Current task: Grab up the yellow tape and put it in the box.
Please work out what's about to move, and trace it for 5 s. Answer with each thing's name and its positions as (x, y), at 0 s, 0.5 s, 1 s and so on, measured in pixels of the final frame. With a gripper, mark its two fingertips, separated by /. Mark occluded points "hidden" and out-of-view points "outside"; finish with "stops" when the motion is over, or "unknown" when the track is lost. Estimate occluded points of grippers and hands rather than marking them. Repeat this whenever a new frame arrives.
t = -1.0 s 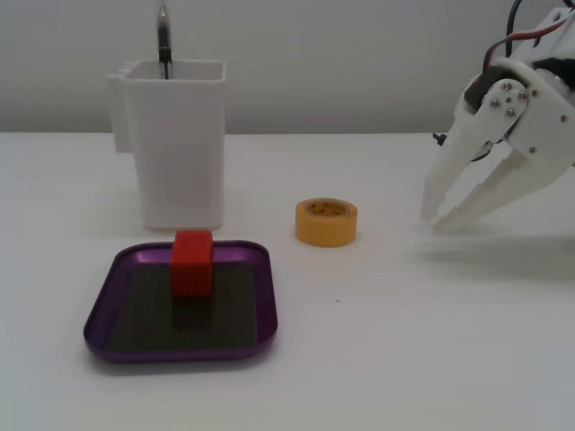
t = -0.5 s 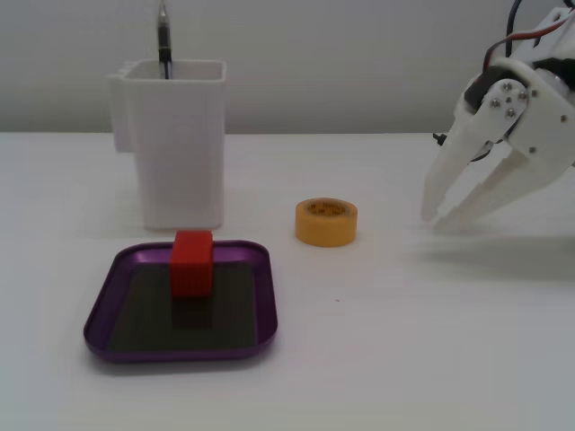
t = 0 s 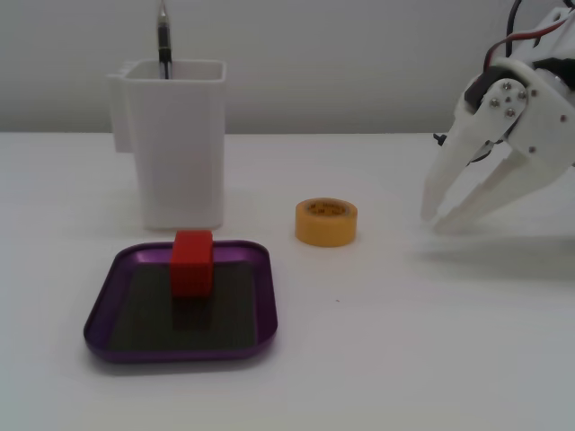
yellow tape roll: (326, 222) (326, 222) (326, 222) (334, 216) (353, 202) (372, 187) (362, 186) (275, 235) (208, 291) (185, 306) (186, 302)
white robot gripper: (426, 219)/(435, 232) (404, 168)/(419, 183) (357, 179)/(403, 189) (338, 186)/(397, 192) (360, 185)/(407, 193) (383, 185)/(416, 194) (376, 188)/(403, 203) (290, 237)/(320, 254) (222, 292)/(256, 310) (200, 304)/(233, 314) (161, 219)/(252, 226)

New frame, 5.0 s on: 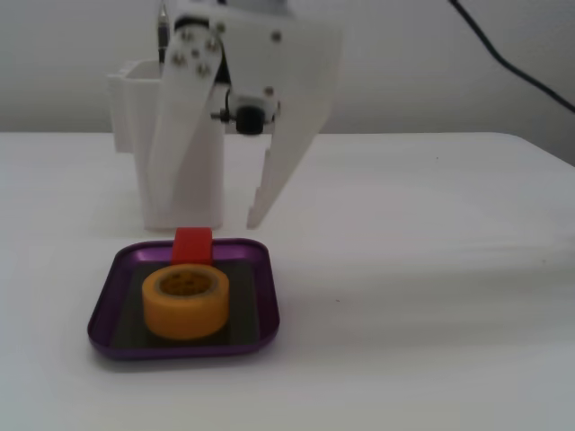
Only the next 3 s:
white robot gripper: (161, 219)/(252, 226) outside (396, 167)/(460, 206) (408, 186)/(459, 219) (429, 219)/(457, 240) (441, 238)/(456, 253) (441, 238)/(456, 253)

